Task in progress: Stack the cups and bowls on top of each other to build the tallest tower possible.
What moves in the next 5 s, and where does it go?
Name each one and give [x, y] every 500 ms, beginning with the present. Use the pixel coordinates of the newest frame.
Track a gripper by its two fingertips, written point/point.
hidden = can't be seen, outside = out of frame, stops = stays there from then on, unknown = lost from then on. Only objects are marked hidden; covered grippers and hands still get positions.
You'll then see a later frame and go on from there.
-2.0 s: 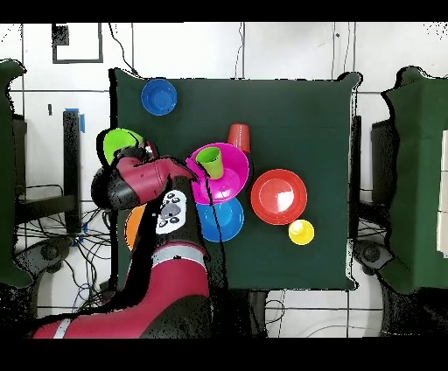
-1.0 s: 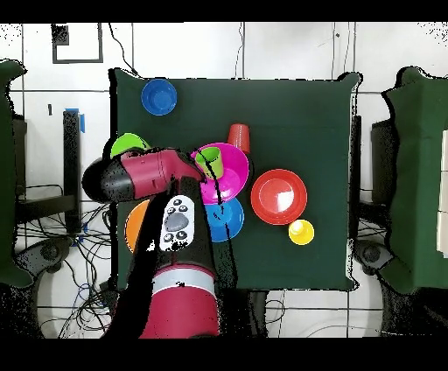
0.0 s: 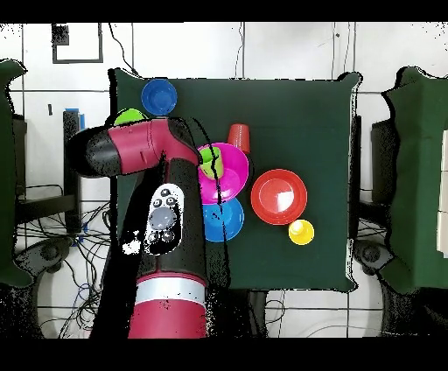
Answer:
green bowl: [134, 135] hidden [140, 103] [153, 86] [168, 82] [176, 83] [180, 83] [192, 87] [203, 93] [207, 102] [205, 109]
gripper: [152, 128]/[152, 128] [155, 113]/[155, 113] [162, 86]/[162, 86] [180, 66]/[180, 66] [194, 66]/[194, 66] [199, 67]/[199, 67] [203, 65]/[203, 65] [218, 71]/[218, 71] [230, 79]/[230, 79] [231, 90]/[231, 90] [229, 98]/[229, 98]

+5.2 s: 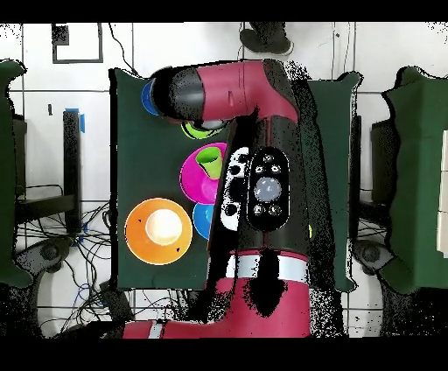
green bowl: [204, 111] [203, 113] [202, 117] [202, 122] [201, 124] [201, 125] [202, 129] [208, 134] [214, 137] [212, 141] [206, 141]
gripper: [228, 99]/[228, 99] [226, 100]/[226, 100] [225, 105]/[225, 105] [225, 110]/[225, 110] [223, 112]/[223, 112] [223, 114]/[223, 114] [224, 120]/[224, 120] [233, 130]/[233, 130] [240, 134]/[240, 134] [235, 137]/[235, 137] [228, 137]/[228, 137]

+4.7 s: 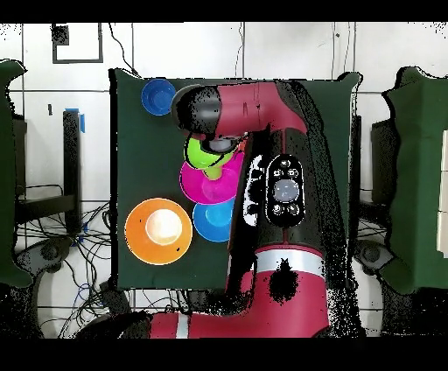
green bowl: [209, 142] [204, 140] [201, 148] [200, 148] [205, 150] [201, 153] [190, 157] [182, 155] [182, 149] [183, 152] [186, 151]
gripper: [232, 137]/[232, 137] [227, 137]/[227, 137] [224, 144]/[224, 144] [224, 149]/[224, 149] [229, 149]/[229, 149] [226, 152]/[226, 152] [211, 150]/[211, 150] [203, 145]/[203, 145] [204, 139]/[204, 139] stops

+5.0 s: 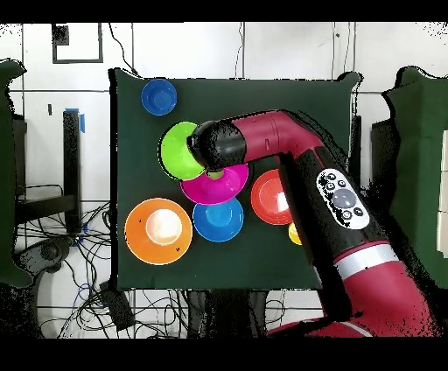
green bowl: [186, 151] [181, 141] [182, 136] [185, 134] [189, 132] [194, 133] [200, 135] [208, 136] [206, 141] [193, 147] [189, 150]
gripper: [205, 138]/[205, 138] [199, 128]/[199, 128] [202, 123]/[202, 123] [207, 122]/[207, 122] [209, 121]/[209, 121] [214, 122]/[214, 122] [221, 125]/[221, 125] [230, 125]/[230, 125] [227, 130]/[227, 130] [211, 134]/[211, 134] [207, 136]/[207, 136]

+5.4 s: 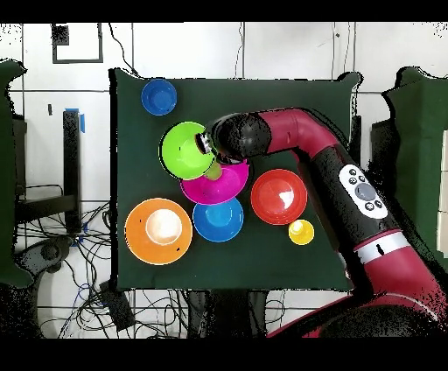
gripper: [206, 138]/[206, 138] [201, 139]/[201, 139] [203, 142]/[203, 142] [208, 136]/[208, 136] [209, 131]/[209, 131] [213, 134]/[213, 134] [211, 135]/[211, 135] [200, 134]/[200, 134] [198, 134]/[198, 134] [202, 133]/[202, 133] [212, 129]/[212, 129]

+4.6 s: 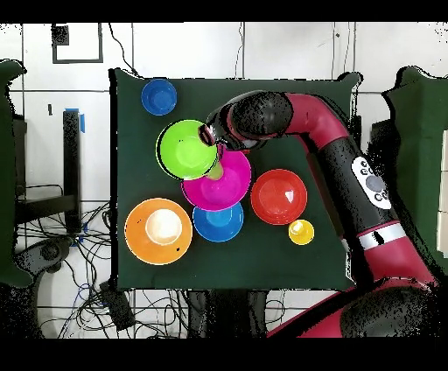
green bowl: [188, 149] [195, 145] [200, 143] [205, 140] [208, 137] [206, 134] [202, 140] [201, 143] [205, 151] [213, 153] [216, 155]
gripper: [204, 133]/[204, 133] [213, 129]/[213, 129] [215, 128]/[215, 128] [221, 123]/[221, 123] [222, 118]/[222, 118] [218, 114]/[218, 114] [213, 118]/[213, 118] [212, 123]/[212, 123] [216, 131]/[216, 131] [227, 134]/[227, 134] [231, 140]/[231, 140]

